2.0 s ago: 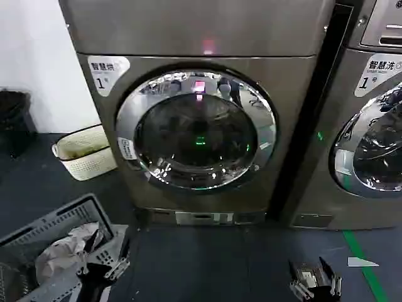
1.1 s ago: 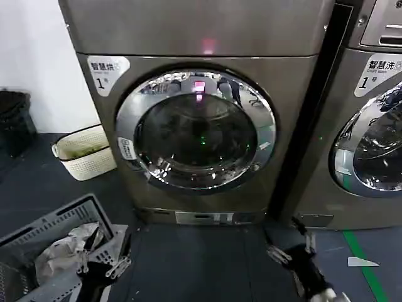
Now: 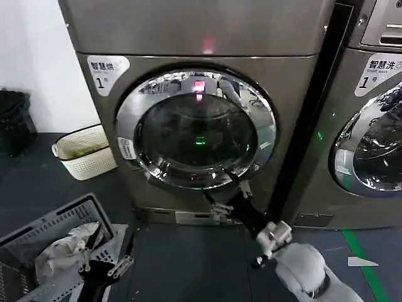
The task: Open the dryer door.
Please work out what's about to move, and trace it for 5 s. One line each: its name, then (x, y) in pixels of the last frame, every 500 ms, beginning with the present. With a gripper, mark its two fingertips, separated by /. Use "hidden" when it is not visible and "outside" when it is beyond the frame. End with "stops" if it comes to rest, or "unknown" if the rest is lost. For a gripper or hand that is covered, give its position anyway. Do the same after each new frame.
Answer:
right gripper: (202, 189)/(224, 169) (183, 181)/(209, 159) (168, 176)/(194, 153) (157, 173)/(182, 151) (147, 170)/(172, 149) (137, 167)/(163, 146) (129, 164)/(156, 145) (124, 162)/(151, 144) (121, 161)/(147, 142) (113, 162)/(140, 140) (109, 170)/(136, 146)

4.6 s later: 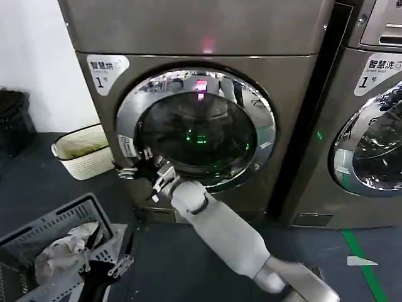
round chrome-rimmed glass dryer door: (196, 131) (193, 134) (190, 137) (188, 142) (190, 152) (193, 166) (197, 172) (201, 179) (247, 190) (304, 202) (339, 193)
left gripper: (101, 224)/(134, 231) (96, 225)/(128, 231) (90, 226)/(123, 231) (79, 223)/(112, 228) (46, 204)/(80, 211) (55, 182)/(87, 193) (92, 175)/(121, 189) (128, 168)/(155, 185) (176, 164)/(200, 190) (226, 162)/(247, 197) (268, 165)/(287, 201)
right gripper: (112, 162)/(138, 140) (108, 172)/(135, 147) (105, 183)/(131, 155) (105, 196)/(130, 164) (119, 218)/(134, 181) (137, 250)/(141, 204) (182, 239)/(194, 197) (227, 227)/(248, 190) outside outside outside

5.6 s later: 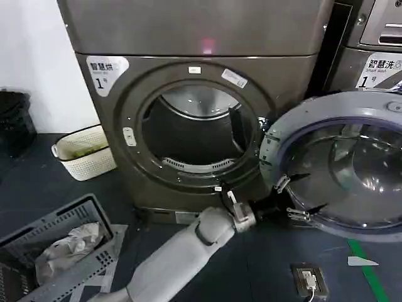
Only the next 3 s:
left gripper: (310, 174)/(328, 204) (286, 173)/(310, 201) (175, 176)/(202, 189) (93, 209)/(116, 216) (72, 228)/(78, 238) (65, 241)/(55, 255) (69, 248)/(54, 263)

